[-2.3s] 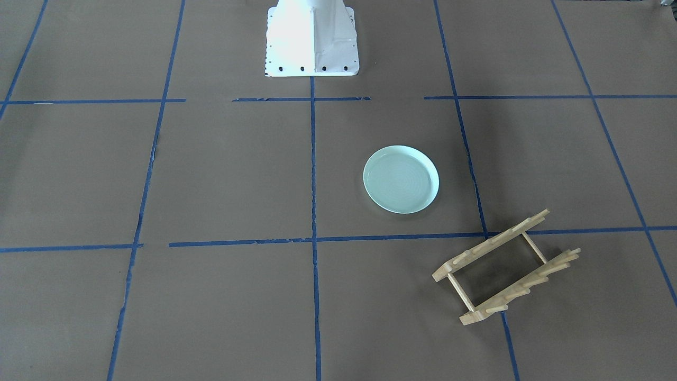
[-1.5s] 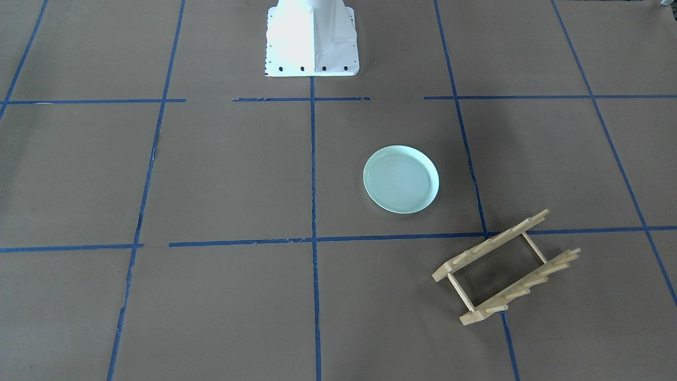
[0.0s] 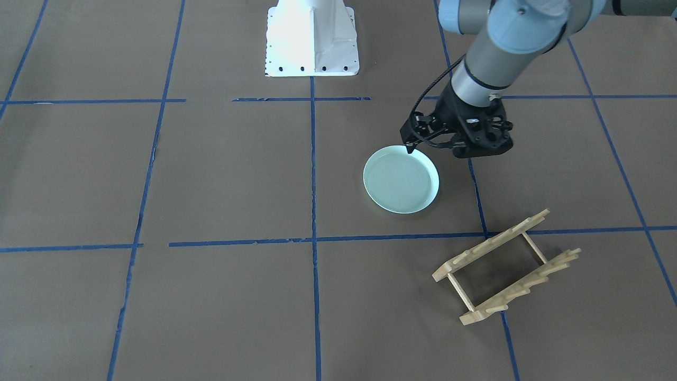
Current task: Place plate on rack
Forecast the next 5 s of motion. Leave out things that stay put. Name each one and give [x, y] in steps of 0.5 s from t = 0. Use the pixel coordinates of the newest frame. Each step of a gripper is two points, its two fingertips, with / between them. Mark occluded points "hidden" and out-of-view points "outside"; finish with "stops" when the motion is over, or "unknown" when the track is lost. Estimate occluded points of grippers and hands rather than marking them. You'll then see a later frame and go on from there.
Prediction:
pale green plate: [401, 179] [401, 179] [401, 179] [401, 179] [401, 179] [402, 179] [404, 178] [406, 178] [411, 175] [476, 160] [554, 143]
robot's left gripper: [452, 146]/[411, 150] [404, 165]/[366, 175] [385, 170]/[351, 182] [385, 179]/[355, 189] [382, 183]/[362, 190] [379, 185]/[364, 190] [377, 185]/[365, 189] [373, 186]/[368, 188] [375, 183]/[374, 183] [403, 161]/[402, 161] [477, 145]/[476, 145]

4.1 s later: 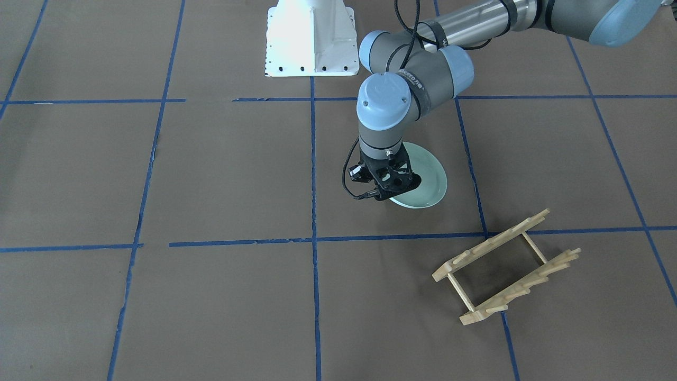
pale green plate: [411, 175] [490, 157] [569, 140] [647, 123] [642, 119] [639, 121] [643, 133] [647, 145] [636, 157] [603, 167] [586, 174]
robot's left gripper: [378, 180]/[377, 181] [412, 156]/[411, 157] [500, 142]/[499, 142] [640, 117]/[639, 118] [650, 102]/[649, 102] [647, 91]/[647, 91] [656, 96]/[656, 96] outside [659, 140]/[660, 139] [617, 139]/[617, 138] [617, 141]/[618, 141]

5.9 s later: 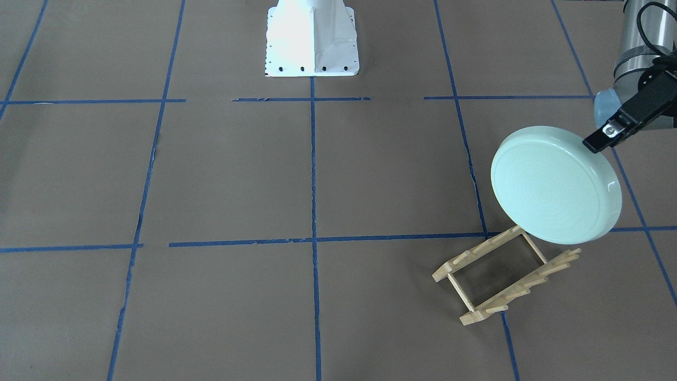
pale green plate: [555, 185] [546, 212] [537, 240] [530, 251] [524, 255] [518, 258] [511, 260] [511, 262] [510, 264] [504, 268] [497, 273]
robot's left gripper: [584, 166]/[585, 166] [575, 202]/[575, 202] [554, 216]/[555, 216] [547, 224]/[547, 224] [539, 231]/[539, 230] [527, 235]/[527, 235] [523, 238]/[523, 237] [522, 239]/[522, 239] [522, 241]/[522, 241] [523, 244]/[528, 236] [528, 241]/[537, 227]

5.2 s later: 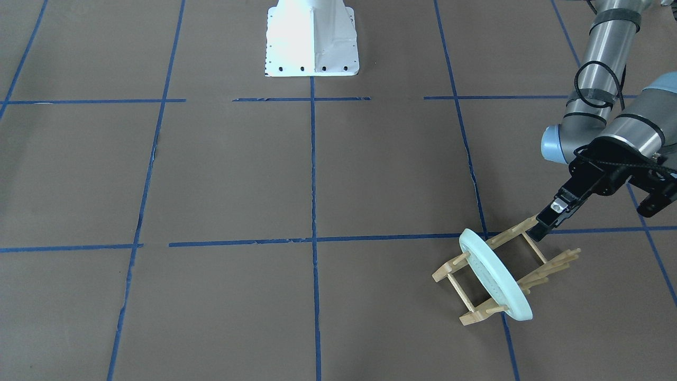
robot's left gripper: [531, 239]/[538, 224] [561, 238]/[553, 220] [639, 226]/[610, 210] outside/[640, 190] outside/[649, 187] outside/[668, 188] outside/[676, 179] outside outside outside outside

